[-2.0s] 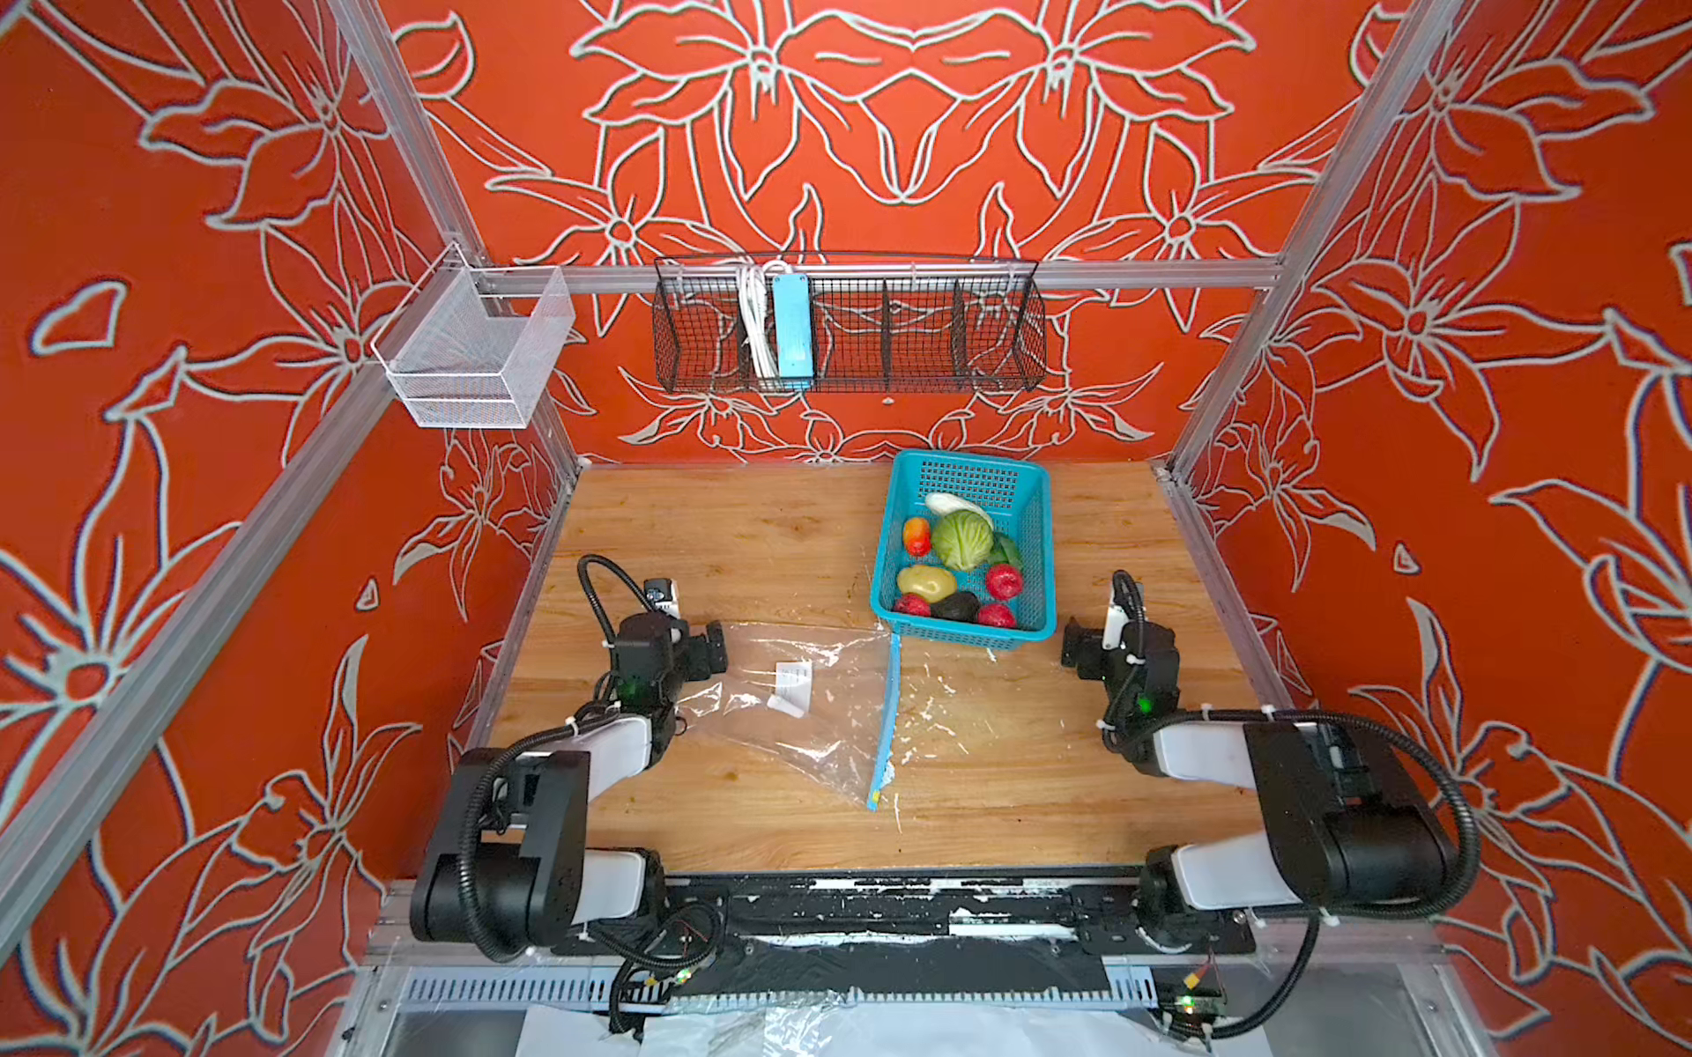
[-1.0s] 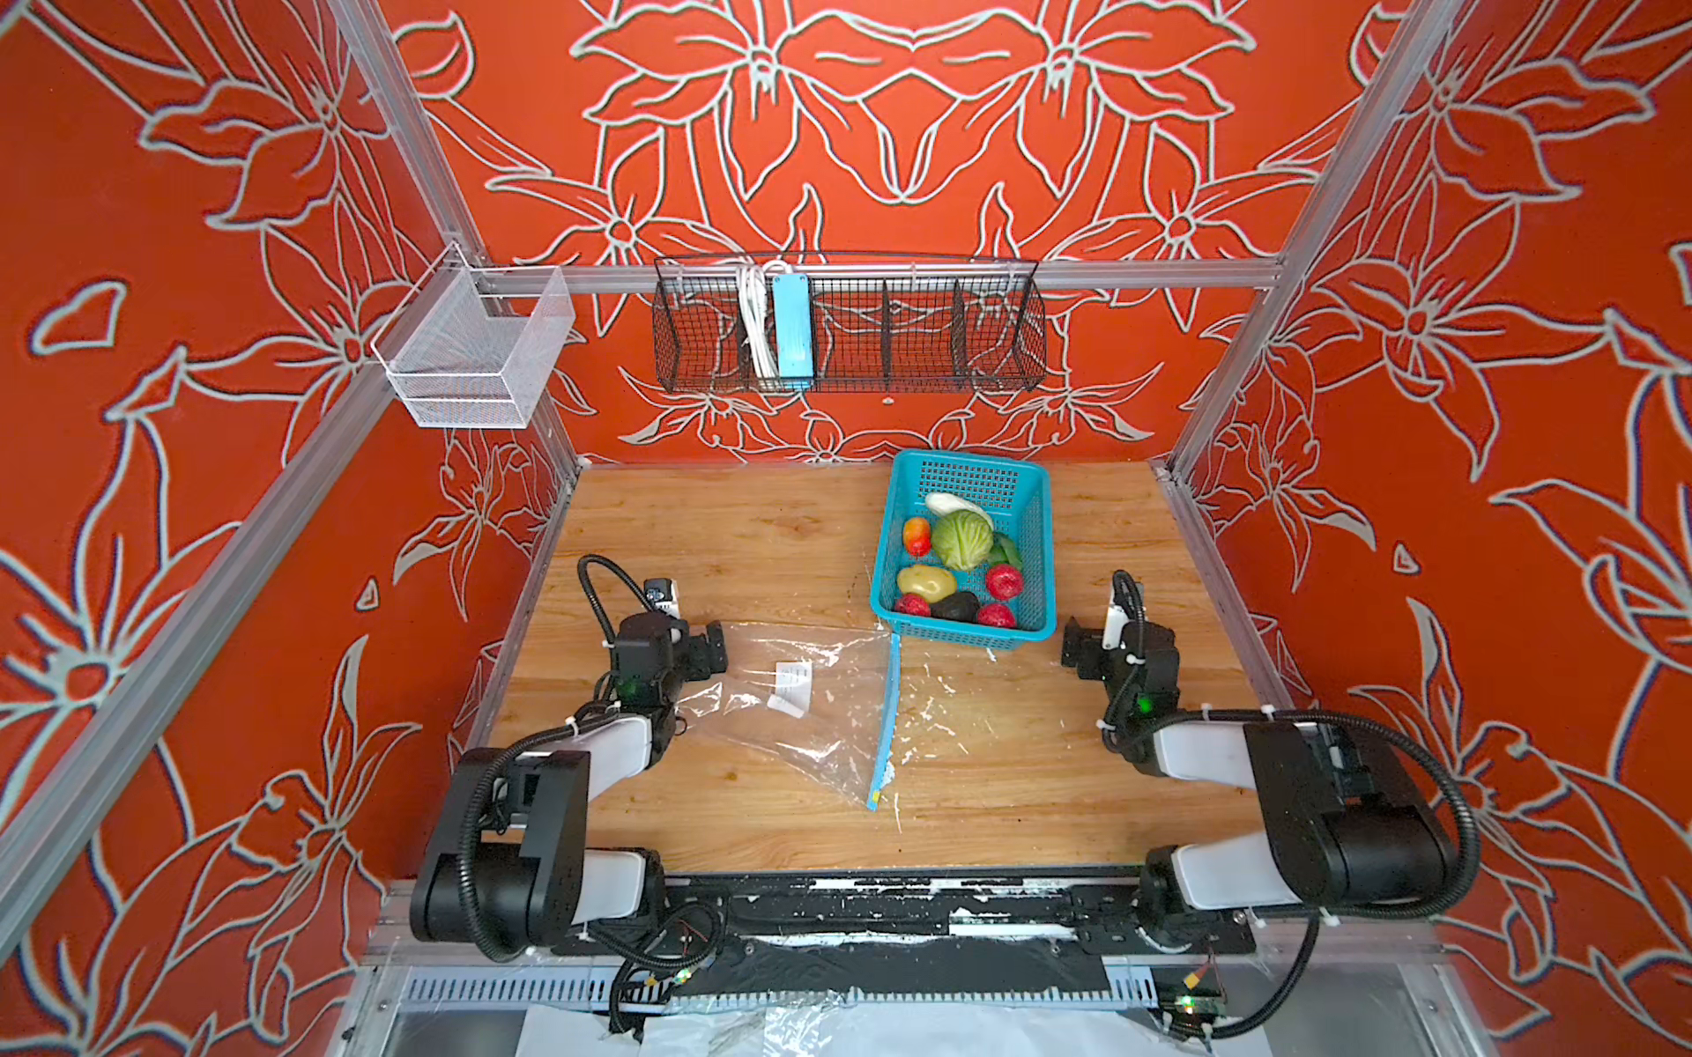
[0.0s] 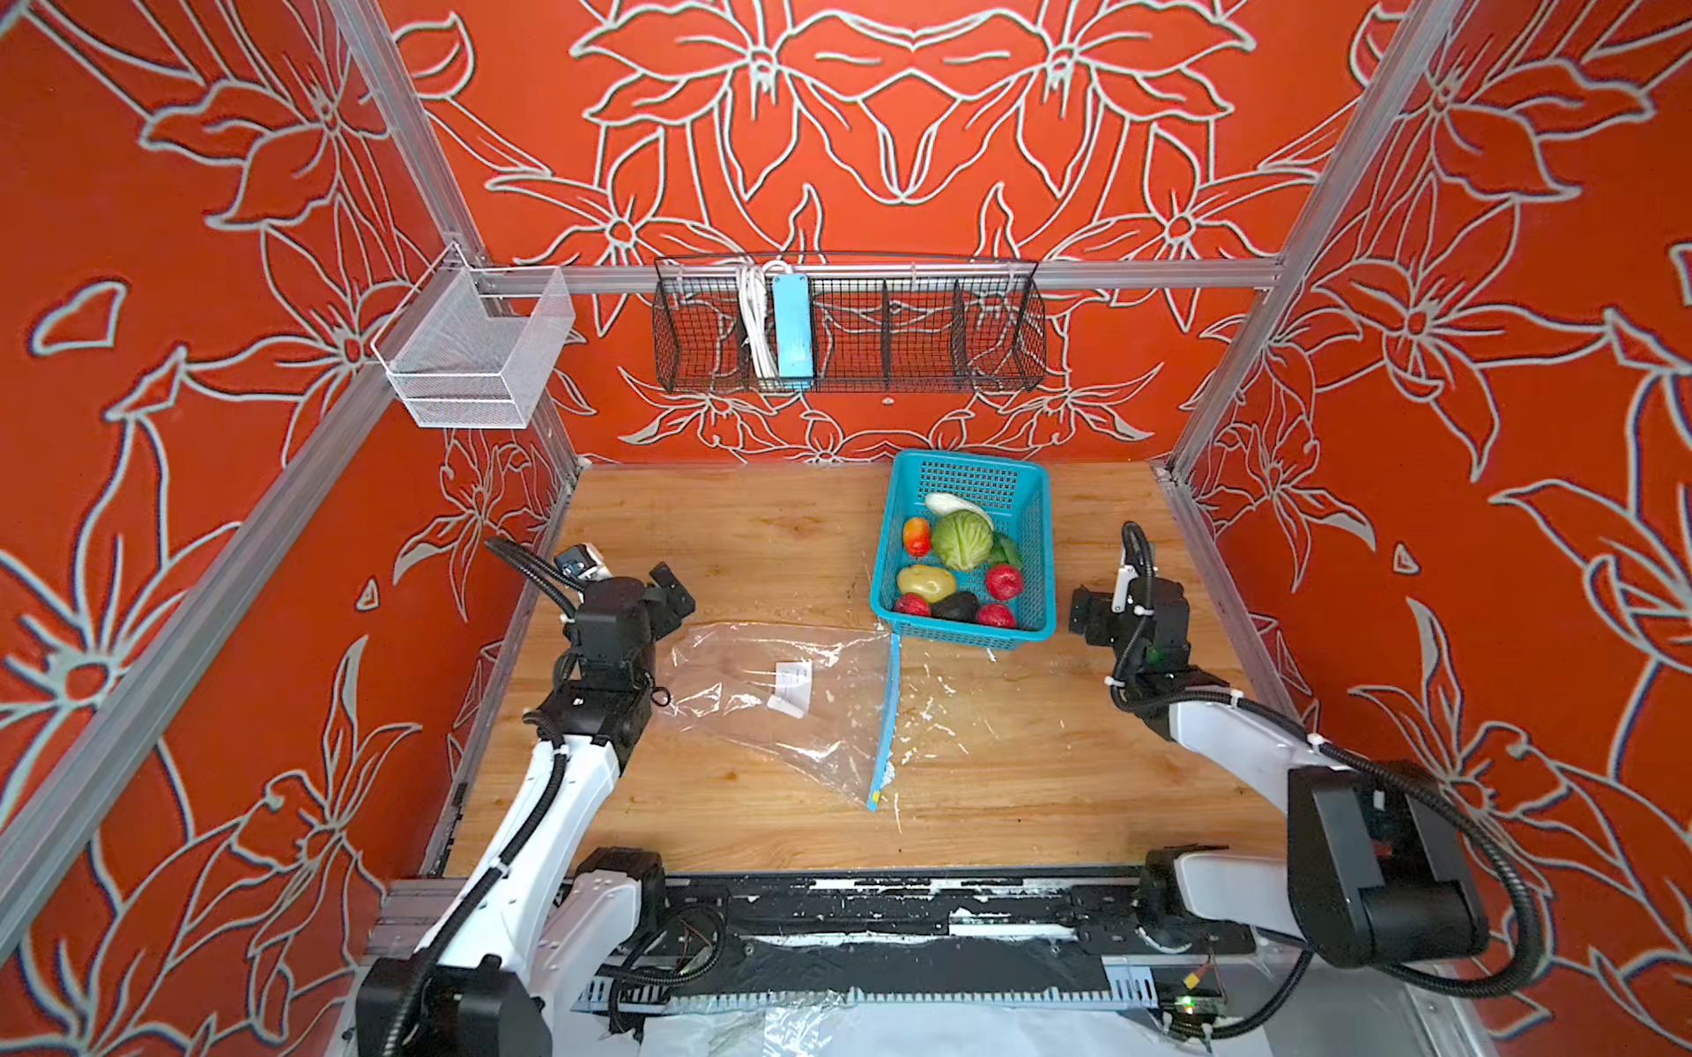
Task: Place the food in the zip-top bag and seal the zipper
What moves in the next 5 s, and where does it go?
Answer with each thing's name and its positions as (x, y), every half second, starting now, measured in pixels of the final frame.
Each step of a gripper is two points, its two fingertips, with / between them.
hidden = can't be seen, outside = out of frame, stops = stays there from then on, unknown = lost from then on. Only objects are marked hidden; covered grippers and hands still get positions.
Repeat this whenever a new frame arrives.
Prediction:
clear zip-top bag with blue zipper: (791, 700) (791, 700) (791, 700) (791, 700) (791, 700) (791, 700) (791, 700) (791, 700) (786, 693) (779, 670) (770, 641)
left gripper: (661, 568)/(687, 605) (766, 612)/(781, 650) (855, 680)/(859, 716) (924, 722)/(912, 743) (938, 755)/(907, 754) (932, 759)/(899, 753) (917, 752)/(894, 745) (906, 746)/(894, 743) (898, 729)/(890, 727) (885, 695)/(877, 695) (863, 663)/(855, 663)
right gripper: (1071, 626)/(1079, 592) (1069, 598)/(1076, 561) (1053, 596)/(1057, 560) (1037, 584)/(1048, 549) (1044, 581)/(1054, 544) (1041, 583)/(1052, 546) (1039, 586)/(1050, 549) (1039, 584)/(1050, 547) (1038, 584)/(1050, 548) (1024, 581)/(1037, 547) (993, 574)/(1006, 539)

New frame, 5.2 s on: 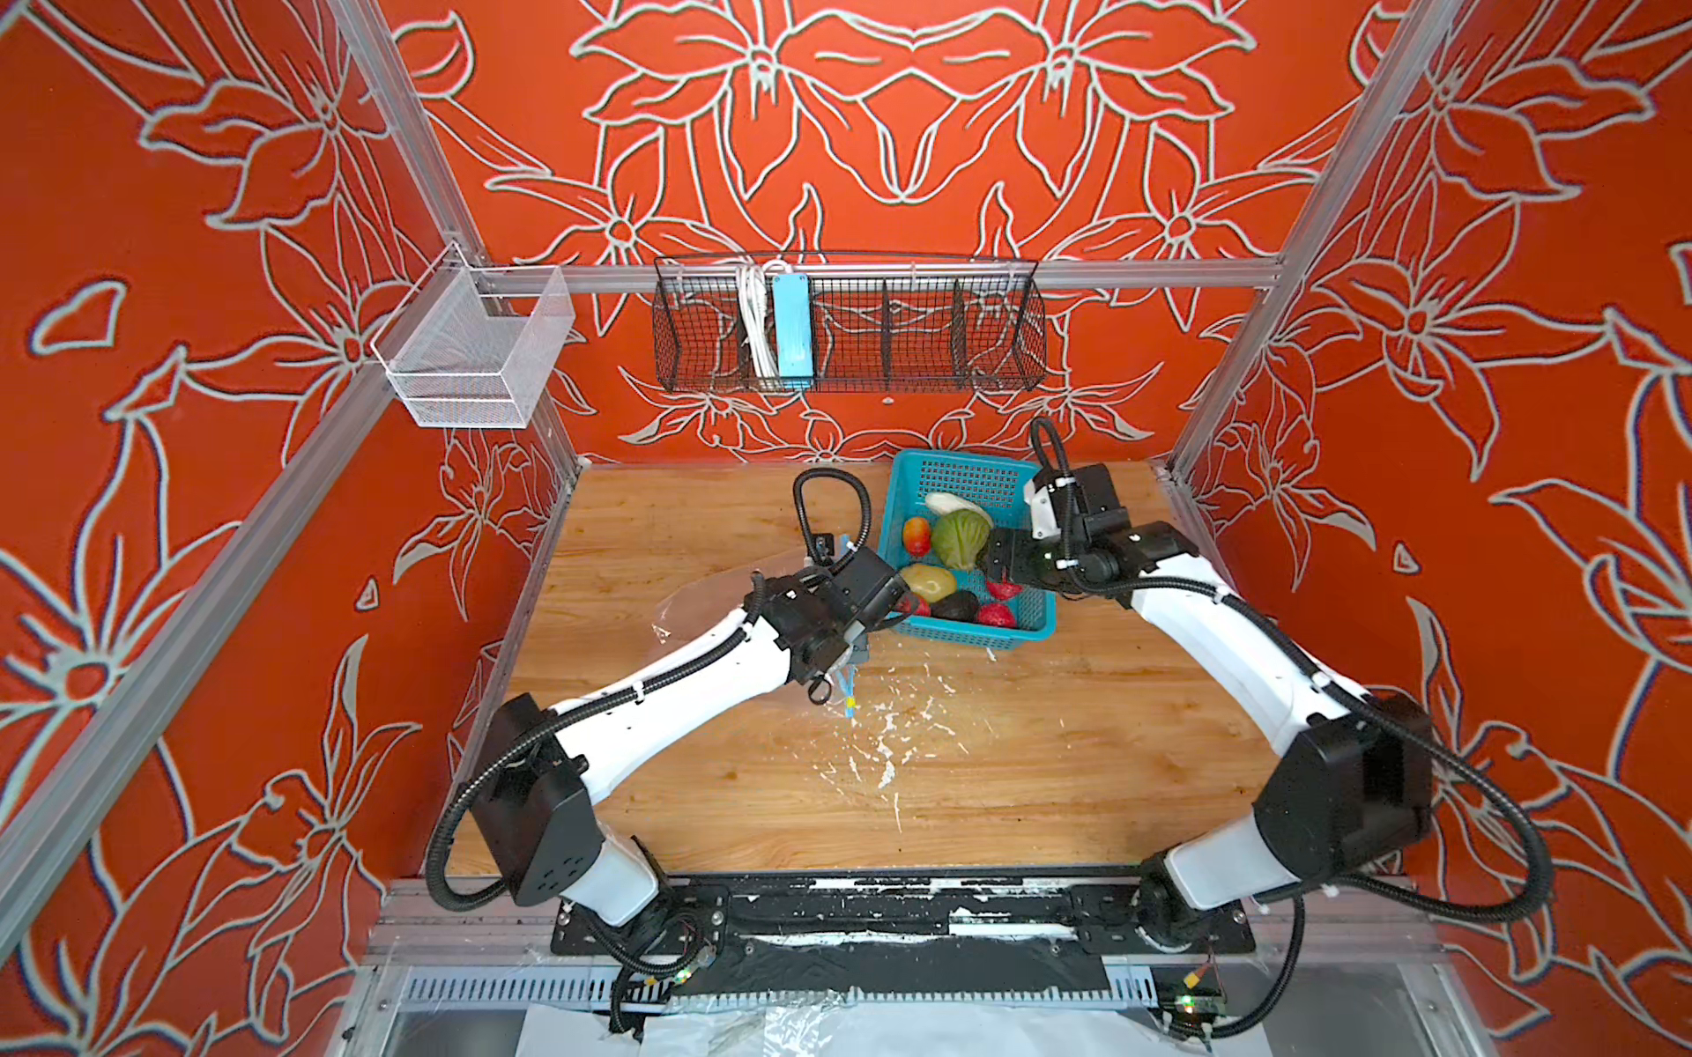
clear zip-top bag with blue zipper: (767, 629) (777, 613) (779, 602) stops
red round fruit: (1005, 581) (1005, 581) (1005, 581) (1005, 581) (1004, 581) (999, 578) (995, 568) (991, 558) (979, 546) (954, 534) (914, 538)
left gripper: (854, 650)/(846, 650) (851, 635)/(843, 636) (844, 618)/(836, 620) (837, 615)/(829, 618) stops
right gripper: (981, 571)/(994, 536) (964, 563)/(978, 530) (964, 564)/(984, 539) (972, 571)/(1011, 561) (978, 580)/(1020, 572) (978, 584)/(1017, 575) (977, 576)/(1008, 559) (976, 569)/(999, 542) (967, 560)/(986, 528) (947, 551)/(965, 519) (909, 559)/(927, 525)

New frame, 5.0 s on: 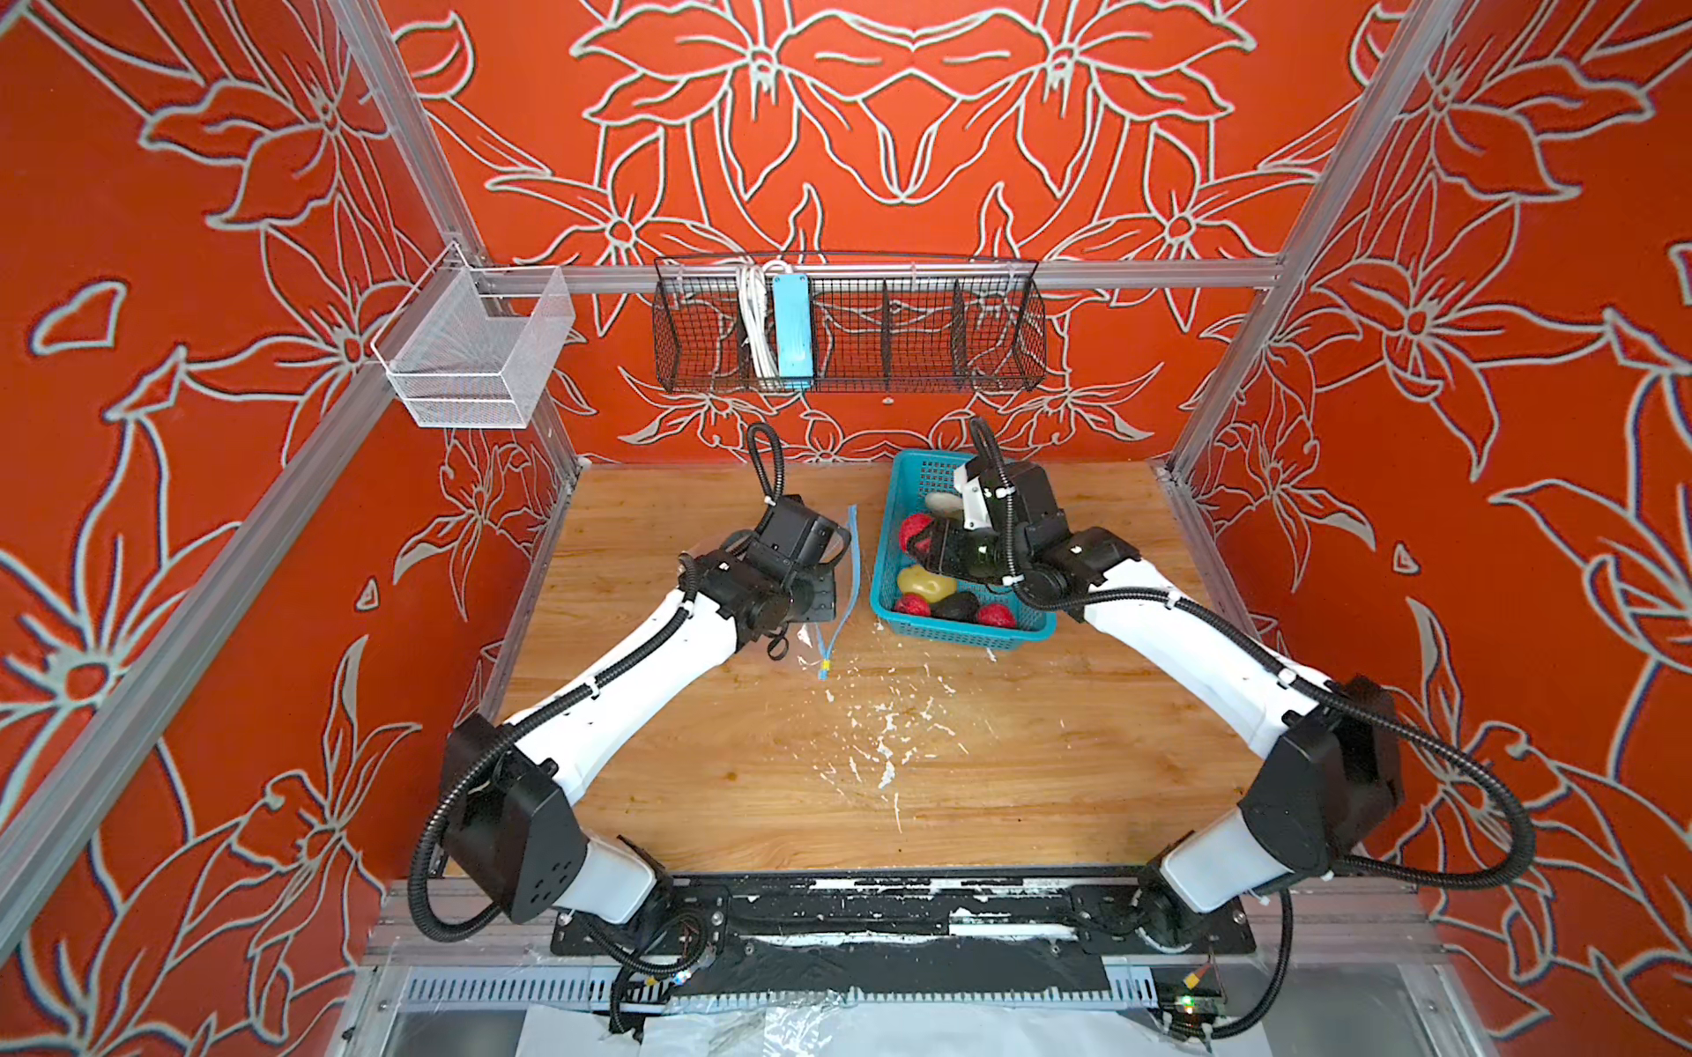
clear zip-top bag with blue zipper: (772, 595) (767, 592) (764, 587) (764, 584) (764, 579) (764, 579) (762, 576) (767, 568) (772, 565) stops
red round fruit: (917, 536) (867, 558) (841, 571) (833, 573) (827, 576) (813, 573) (798, 573) hidden hidden hidden hidden
left gripper: (830, 613)/(822, 616) (828, 610)/(820, 613) (820, 602)/(814, 608) (814, 597)/(809, 602) (806, 584)/(804, 592) (806, 584)/(803, 592) (798, 581)/(796, 589) (796, 576)/(793, 584) stops
right gripper: (912, 558)/(931, 523) (859, 576)/(880, 547) (833, 589)/(851, 560) (825, 592)/(841, 558) (819, 594)/(832, 560) (808, 592)/(816, 555) (798, 592)/(804, 551) (798, 587)/(804, 539) (820, 589)/(825, 542) (814, 585)/(820, 537) (841, 571)/(858, 535)

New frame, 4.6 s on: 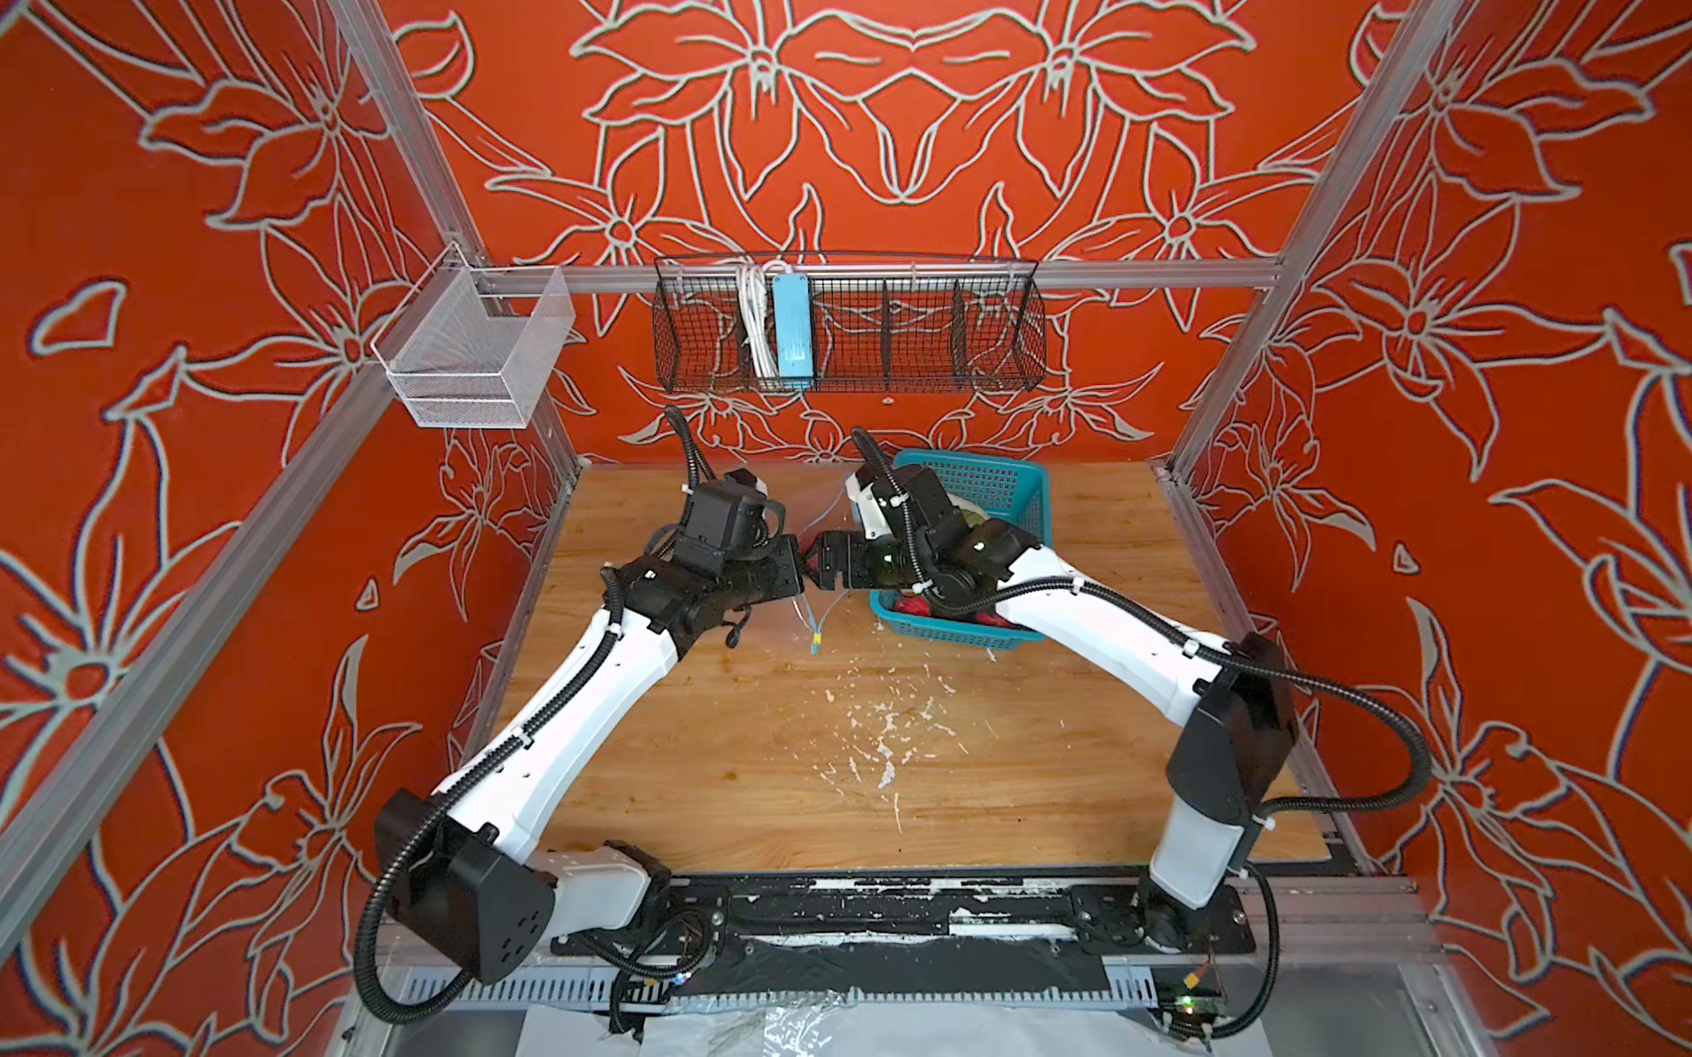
right gripper: (812, 584)/(817, 536) (848, 567)/(868, 535) (883, 562)/(912, 536) (909, 571)/(934, 541) (916, 576)/(940, 550) (909, 573)/(941, 558) (909, 573)/(941, 561) (908, 577)/(941, 566) (907, 582)/(941, 570) stops

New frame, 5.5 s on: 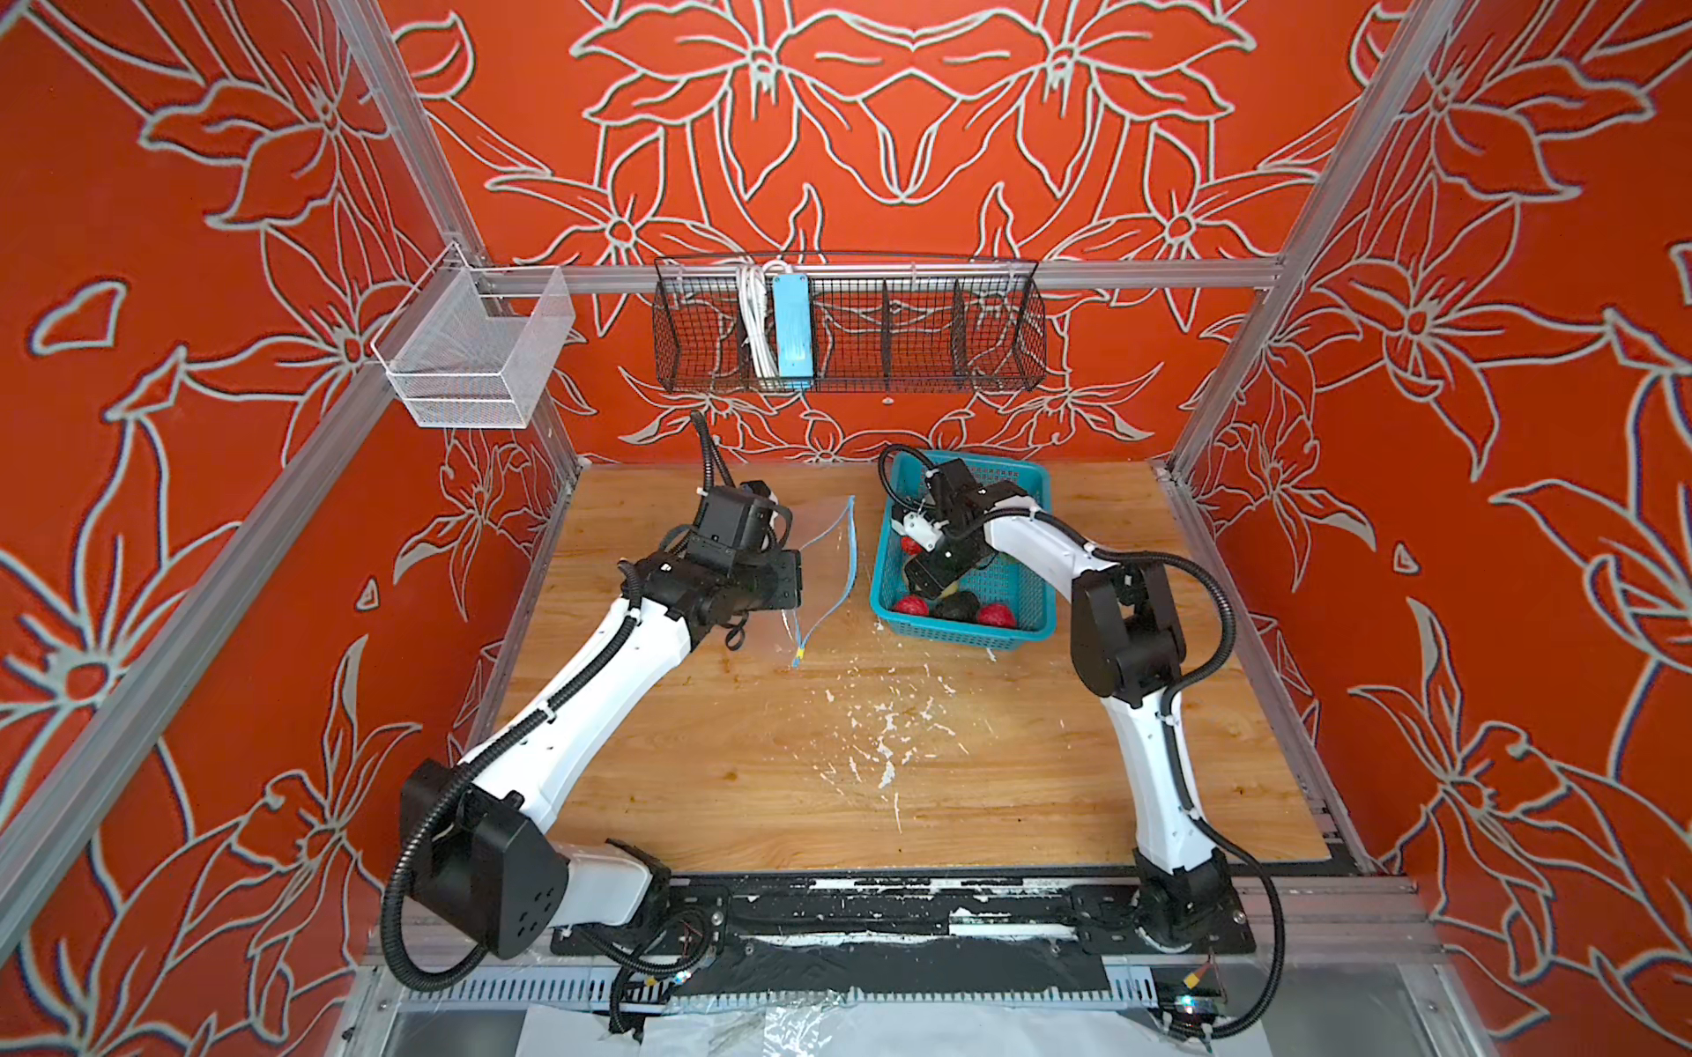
yellow potato: (931, 579) (931, 579) (936, 568) (939, 571) (944, 573) (950, 563) (949, 553) (921, 544) (889, 547) (863, 560) (841, 572)
right gripper: (917, 592)/(939, 568) (917, 592)/(939, 568) (917, 579)/(941, 555) (917, 579)/(941, 555) (923, 576)/(947, 552) (931, 567)/(954, 539) (934, 561)/(954, 528) (908, 565)/(925, 526) (875, 565)/(896, 528) (849, 577)/(868, 539) (825, 588)/(843, 548)

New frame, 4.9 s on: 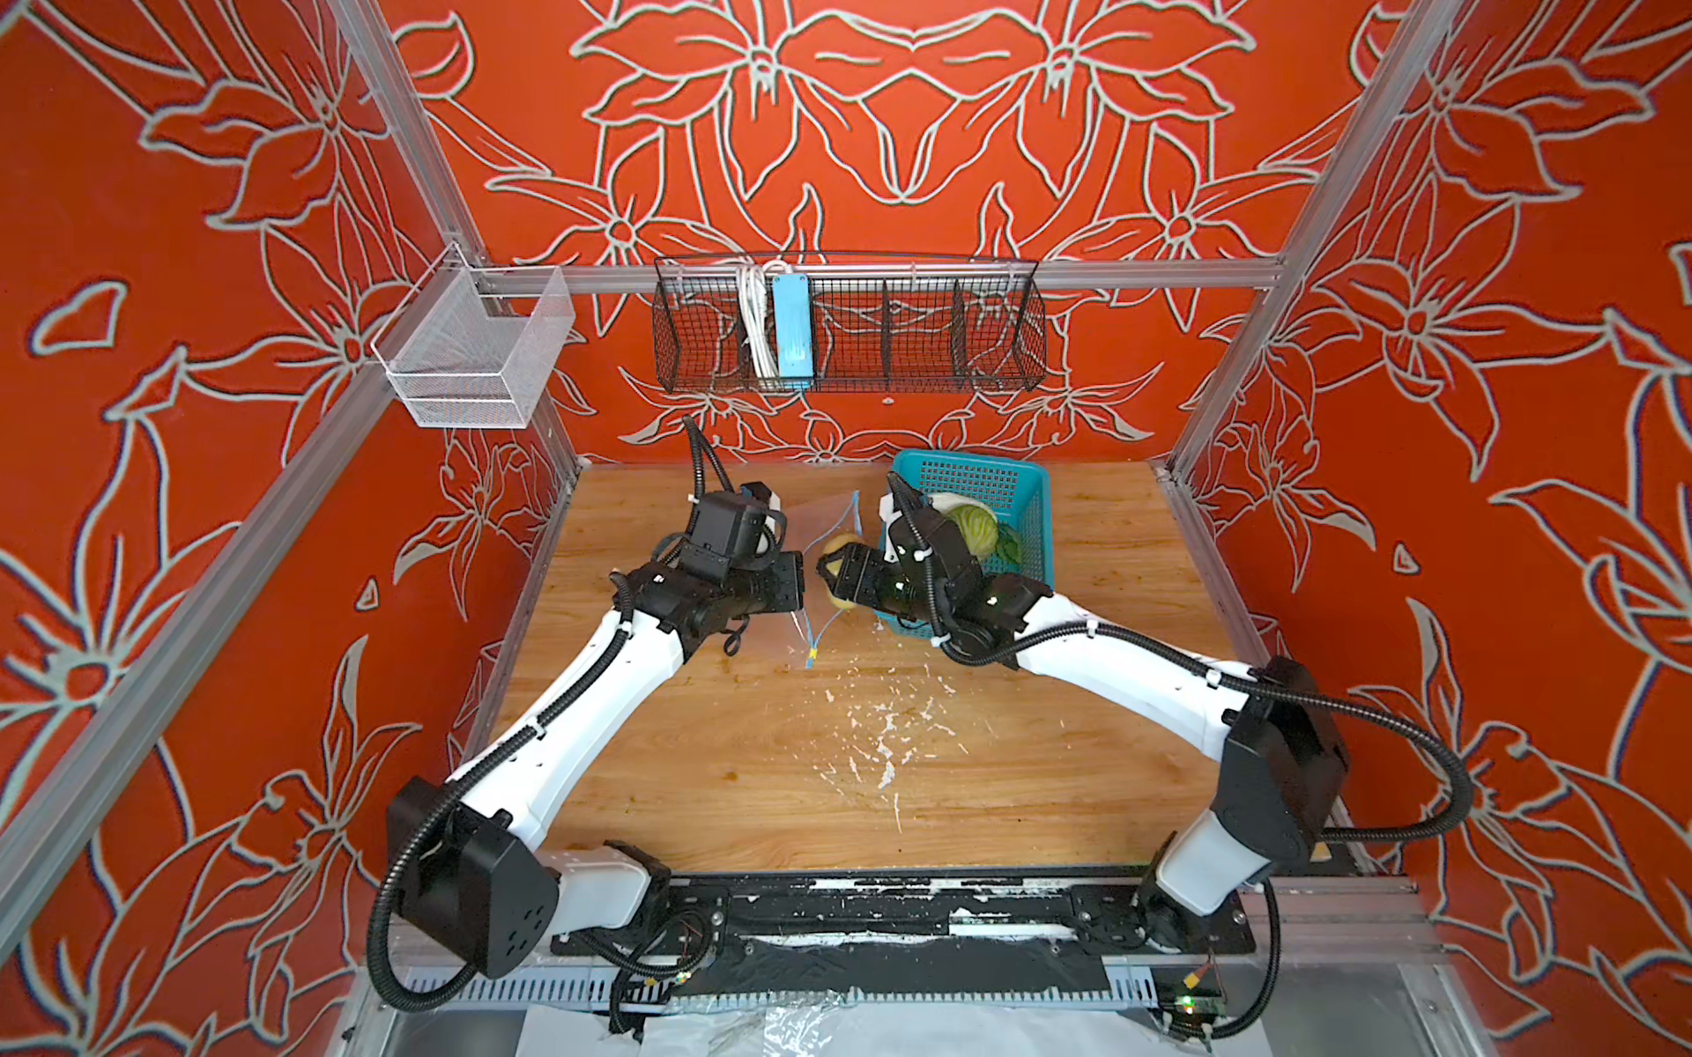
right gripper: (828, 587)/(846, 547) (817, 592)/(833, 550) (812, 591)/(827, 549) (806, 589)/(820, 547) (803, 590)/(816, 542) (813, 588)/(825, 540) (831, 585)/(841, 539) (862, 578)/(874, 530) (908, 554)/(922, 509) (931, 541)/(952, 511) (928, 536)/(957, 521)

